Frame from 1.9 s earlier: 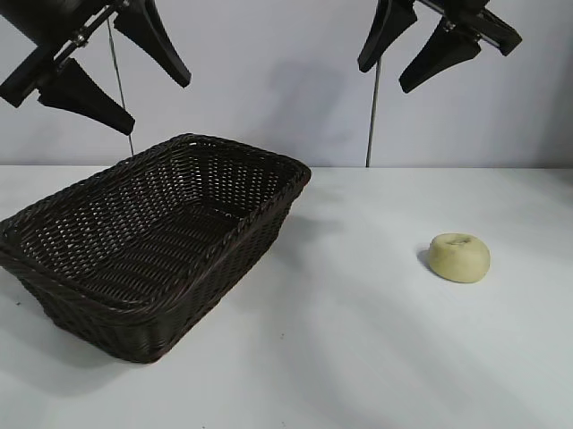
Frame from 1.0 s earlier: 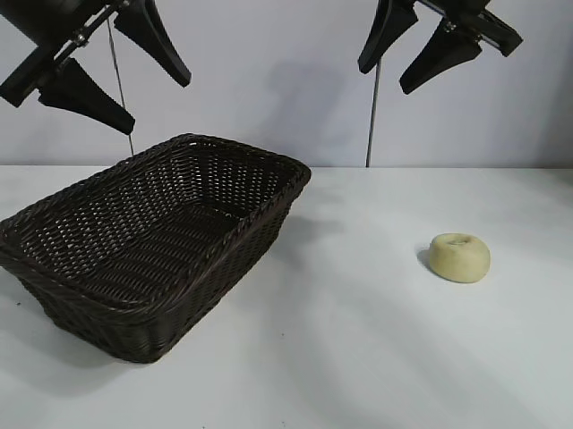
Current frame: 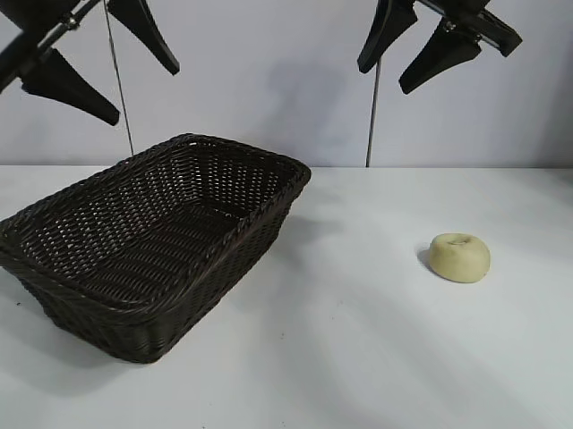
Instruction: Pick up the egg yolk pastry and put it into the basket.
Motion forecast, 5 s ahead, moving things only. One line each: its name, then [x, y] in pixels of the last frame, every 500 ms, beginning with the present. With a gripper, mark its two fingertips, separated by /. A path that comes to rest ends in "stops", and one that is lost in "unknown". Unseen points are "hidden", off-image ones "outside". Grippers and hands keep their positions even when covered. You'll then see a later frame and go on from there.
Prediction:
dark wicker basket: [156, 243] [156, 243] [156, 243] [156, 243] [156, 243] [156, 243] [156, 243] [157, 245] [173, 245] [203, 210] [228, 213]
left gripper: [116, 121]/[176, 71] [39, 93]/[113, 43] [5, 178]/[51, 131] [0, 254]/[50, 201] [0, 265]/[60, 207] [0, 296]/[63, 238] [26, 349]/[89, 281] [58, 337]/[84, 295] [71, 314]/[85, 288] [85, 265]/[99, 248] [95, 241]/[113, 233]

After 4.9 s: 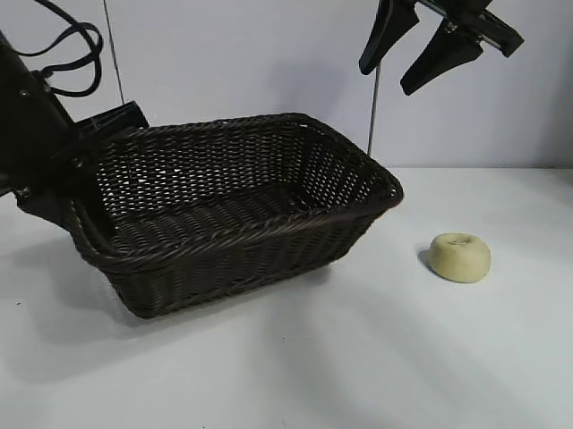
dark wicker basket: [227, 213] [231, 215] [236, 217] [250, 221] [261, 244] [266, 252] stops
left gripper: [94, 243]/[113, 235] [97, 233]/[116, 227] [99, 222]/[118, 220] [111, 224]/[130, 223] [127, 249]/[146, 248] [122, 250]/[166, 247] [113, 235]/[176, 223] [103, 172]/[163, 145] [107, 122]/[165, 81] [138, 123]/[195, 73] [149, 123]/[206, 70]

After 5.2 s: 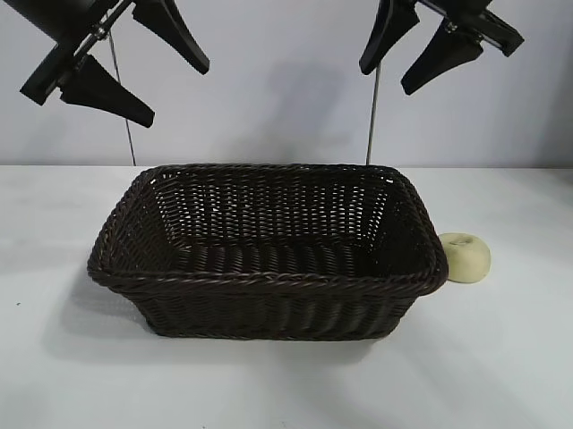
pale yellow egg yolk pastry: [459, 258] [459, 258] [459, 258] [459, 258] [459, 258] [459, 258] [461, 246] [464, 223] [471, 156] [440, 118] [351, 130]
right gripper: [364, 71]/[406, 90] [411, 88]/[471, 106] [495, 98]/[556, 119] [479, 134]/[537, 157] [458, 199]/[513, 223] [442, 213]/[495, 237] [433, 223]/[478, 236] [449, 212]/[479, 211] [464, 151]/[486, 143] [434, 111]/[457, 104] [344, 122]/[367, 114]

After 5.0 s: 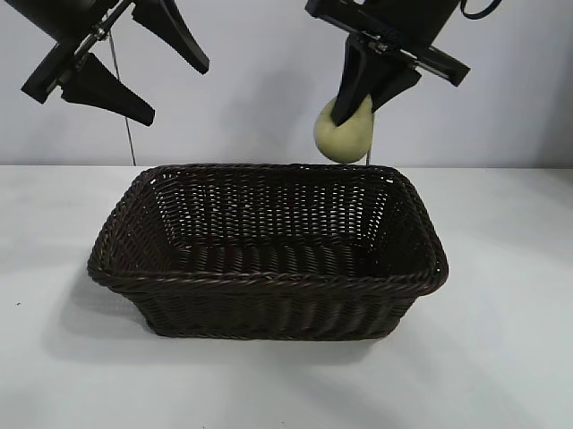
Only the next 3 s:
pale yellow egg yolk pastry: [344, 131] [312, 182] [304, 217] [306, 254] [306, 262] stops
right gripper: [337, 123]/[360, 115] [305, 177]/[327, 168] [289, 189]/[319, 193] [279, 184]/[327, 189] [335, 103]/[382, 123] [372, 71]/[420, 93] [372, 71]/[420, 93]

